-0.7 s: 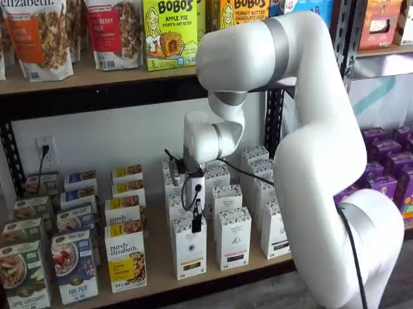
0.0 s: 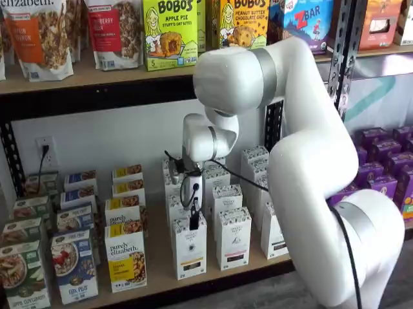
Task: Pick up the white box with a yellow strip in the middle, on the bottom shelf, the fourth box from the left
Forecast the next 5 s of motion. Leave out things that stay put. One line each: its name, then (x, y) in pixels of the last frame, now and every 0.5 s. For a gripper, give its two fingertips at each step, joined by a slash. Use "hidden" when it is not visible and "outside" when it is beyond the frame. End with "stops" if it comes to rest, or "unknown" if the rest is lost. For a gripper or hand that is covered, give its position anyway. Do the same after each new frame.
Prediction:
white box with yellow strip: (190, 247) (190, 247) (190, 247) (190, 247) (190, 247) (190, 247) (190, 247) (190, 248) (191, 250) (192, 254) (196, 256)
gripper: (194, 226)/(188, 208) (194, 228)/(188, 211) (194, 231)/(189, 214) (195, 235)/(189, 217) (193, 238)/(188, 222) (193, 238)/(189, 224) (192, 240)/(188, 226) (191, 239)/(188, 229) (191, 240)/(188, 230) (193, 245)/(190, 234) (196, 248)/(193, 236)

